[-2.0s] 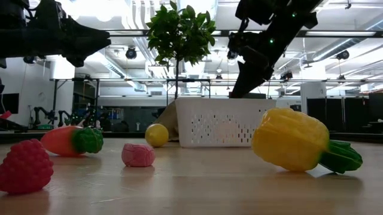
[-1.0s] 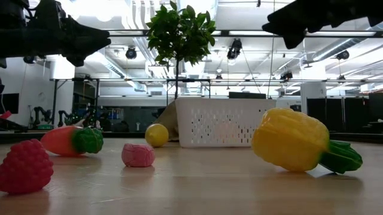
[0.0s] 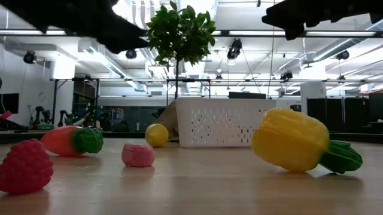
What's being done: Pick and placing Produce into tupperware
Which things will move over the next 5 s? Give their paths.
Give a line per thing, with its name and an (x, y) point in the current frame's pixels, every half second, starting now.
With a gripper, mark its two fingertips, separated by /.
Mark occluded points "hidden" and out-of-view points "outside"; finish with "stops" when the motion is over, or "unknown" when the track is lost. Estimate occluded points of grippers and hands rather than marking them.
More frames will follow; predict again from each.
yellow lemon: (157, 136) (157, 136) (157, 136) (153, 136) (147, 136) (143, 136) (144, 135) (147, 135) (149, 135) (151, 135) (165, 105)
robot's left gripper: (148, 37)/(145, 27) (166, 61)/(160, 55) (166, 103)/(158, 101) (168, 122)/(160, 122) (162, 128)/(154, 129) (157, 131)/(144, 136) (157, 134)/(144, 139) (157, 138)/(144, 145) (162, 138)/(150, 145) (160, 139)/(153, 144) (155, 118)/(148, 122)
robot's right gripper: (267, 13)/(263, 19) (267, 14)/(263, 19) (267, 16)/(264, 20) (268, 20)/(265, 24) (268, 23)/(265, 27) (268, 25)/(265, 28) stops

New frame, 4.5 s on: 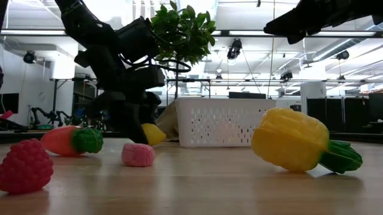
yellow lemon: (151, 135) (165, 105) (179, 76) (196, 91) (197, 101) (196, 114) (195, 127) (195, 133) stops
robot's left gripper: (160, 139)/(153, 144) (155, 118)/(148, 122) (181, 69)/(178, 73) (202, 92)/(199, 99) (204, 100)/(201, 108) (205, 93)/(202, 102) (201, 47)/(198, 52) (161, 54)/(152, 54) (162, 63)/(155, 66) (151, 67)/(134, 70) (111, 97)/(79, 97)

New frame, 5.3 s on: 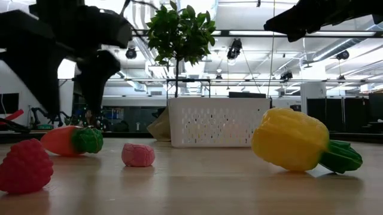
orange toy carrot: (72, 141) (72, 141) (70, 139) (68, 138) (88, 111) (123, 85) (162, 66) (188, 59) (204, 63) (211, 78) (213, 90)
robot's left gripper: (98, 115)/(60, 118) (88, 145)/(43, 157) (84, 151)/(48, 160) (78, 149)/(53, 155) (94, 122)/(73, 124) (136, 95)/(124, 96) (172, 68)/(164, 69) (194, 63)/(190, 66) (207, 66)/(206, 68) (212, 79)/(212, 82) (214, 91)/(214, 95)

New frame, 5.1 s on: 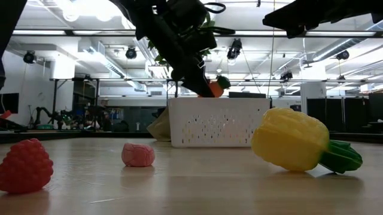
orange toy carrot: (213, 91) (211, 99) (209, 101) (209, 132) stops
robot's left gripper: (214, 92)/(214, 95) (210, 99)/(210, 102) (208, 101)/(208, 105) (207, 100)/(208, 105) (213, 87)/(214, 92) (221, 75)/(220, 78) (212, 47)/(206, 42) (196, 53)/(177, 48) (178, 59)/(154, 45) (158, 112)/(127, 113) (165, 119)/(151, 114)

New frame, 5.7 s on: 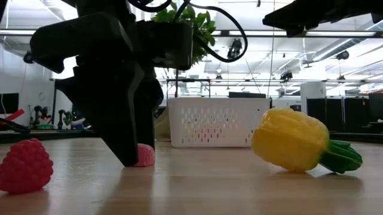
small pink toy cabbage: (138, 155) (138, 155) (137, 155) (137, 155) (137, 155) (137, 155) (137, 155) (141, 145) (150, 120) (164, 104) (184, 99)
robot's left gripper: (153, 163)/(136, 172) (150, 164)/(135, 171) (145, 148)/(135, 149) (155, 107)/(155, 107) (160, 95)/(158, 93) (158, 116)/(144, 105) (154, 151)/(138, 152) (149, 168)/(137, 172) (133, 161)/(131, 162) (177, 87)/(177, 87) (194, 94)/(194, 94)

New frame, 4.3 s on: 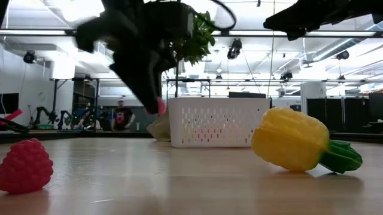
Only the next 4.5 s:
small pink toy cabbage: (156, 106) (176, 101) (189, 99) hidden hidden hidden hidden hidden hidden hidden
red toy raspberry: (25, 167) (25, 167) (25, 167) (25, 167) (25, 167) (25, 167) (25, 167) (25, 167) (32, 155) (40, 139)
robot's left gripper: (163, 110)/(162, 110) (189, 81)/(189, 81) (196, 96)/(196, 97) (196, 79)/(189, 77) (182, 26)/(166, 12) (121, 66)/(68, 47) (88, 135)/outside (70, 185)/outside (60, 196)/outside (50, 194)/(14, 203)

